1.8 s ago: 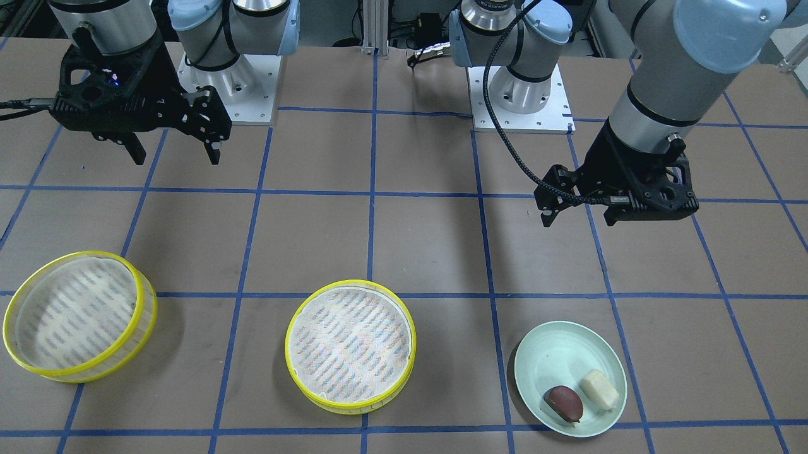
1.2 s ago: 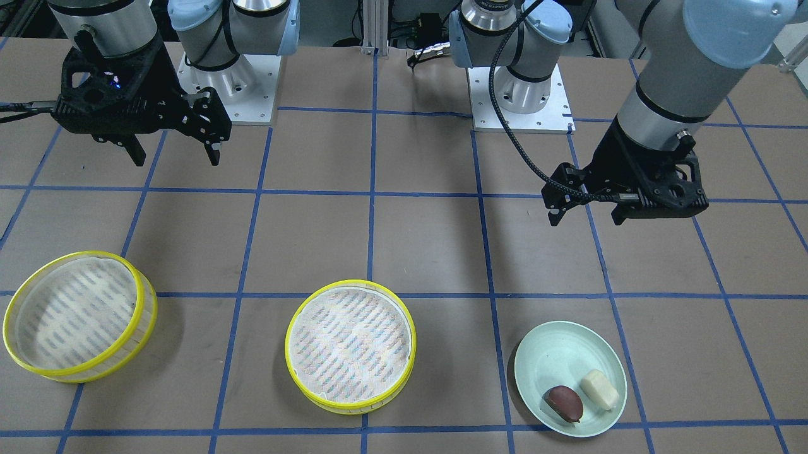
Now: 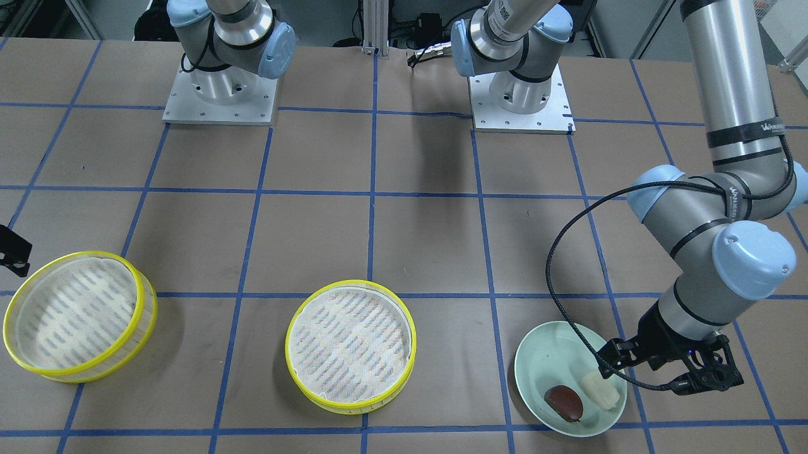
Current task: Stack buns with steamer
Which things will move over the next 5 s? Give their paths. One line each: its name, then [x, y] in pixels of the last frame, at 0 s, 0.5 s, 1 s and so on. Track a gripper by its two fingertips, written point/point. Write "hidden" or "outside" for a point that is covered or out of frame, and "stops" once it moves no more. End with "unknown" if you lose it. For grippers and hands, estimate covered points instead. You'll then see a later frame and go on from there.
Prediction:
yellow-rimmed steamer tray: [80, 315] [80, 315] [79, 315] [76, 313] [74, 312] [101, 314] [134, 317] [167, 320] [201, 323] [230, 325] [293, 330]
white bun: [600, 388] hidden hidden hidden [611, 382] [525, 372] [425, 361] [374, 359] [348, 363] [312, 371] hidden
robot's left gripper: [649, 366]/[603, 374] [633, 379]/[596, 392] [618, 380]/[588, 396] [606, 386]/[598, 390] [607, 378]/[602, 380] [521, 374]/[517, 376] [408, 361]/[404, 362] [383, 340]/[355, 348] [390, 334]/[343, 346] [429, 341]/[380, 350] [553, 359]/[501, 365]
robot's right gripper: [25, 273]/outside [10, 315]/outside [30, 314]/outside [30, 313]/outside [10, 310]/[5, 311] [19, 312]/[13, 312] [63, 308]/[57, 308] [101, 303]/[96, 303] [138, 304]/[133, 303] [167, 302]/[162, 301] [232, 305]/[227, 303]

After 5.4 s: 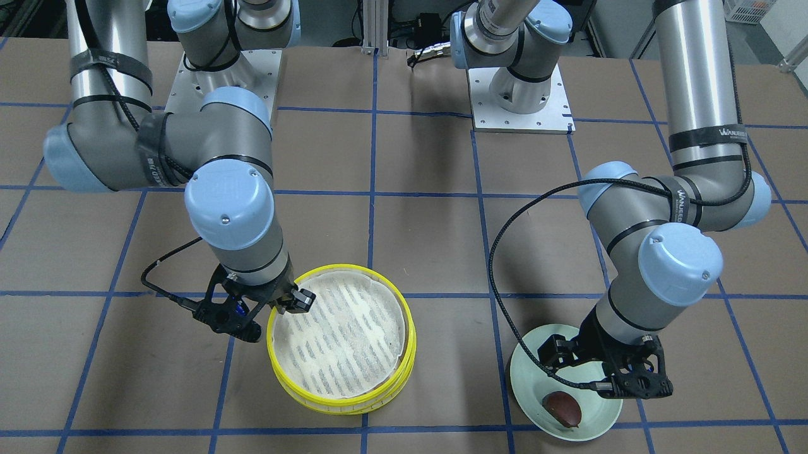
brown bun: [562, 409] [565, 410] [568, 411] [573, 408] [581, 403] [540, 387] [464, 362] [388, 337] [379, 327] [384, 320] [389, 313]
robot's left gripper: [599, 371]/[548, 372] [599, 394]/[553, 395] [587, 406]/[545, 406] [571, 409]/[556, 409] [587, 404]/[579, 405] [563, 377]/[557, 378] [466, 350]/[460, 352] [382, 325]/[374, 327] [395, 311]/[347, 322] [424, 303]/[371, 311] [514, 278]/[457, 281]
robot's right gripper: [281, 306]/[277, 304] [294, 309]/[290, 307] [295, 309]/[291, 307] [293, 309]/[289, 307] [297, 309]/[287, 304] [305, 307]/[262, 290] [236, 274]/[178, 264] [201, 198]/[131, 196] [204, 173]/[133, 174] stops

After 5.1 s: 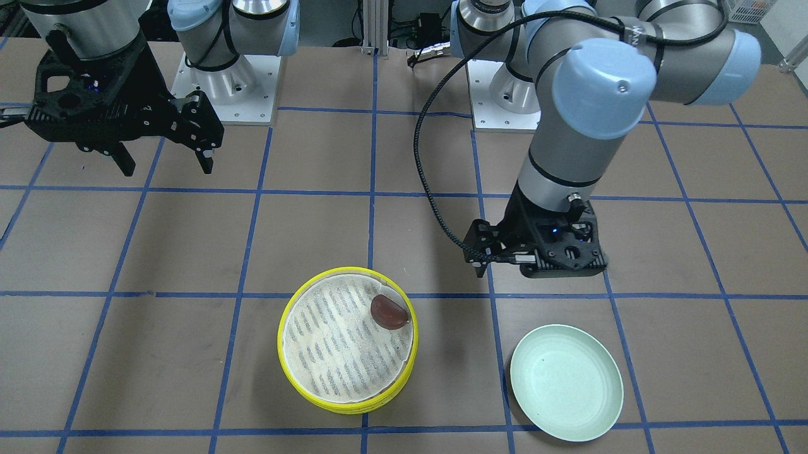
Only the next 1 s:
robot's left gripper: [534, 272]/[475, 275] [593, 245]/[532, 246] [620, 225]/[557, 227]

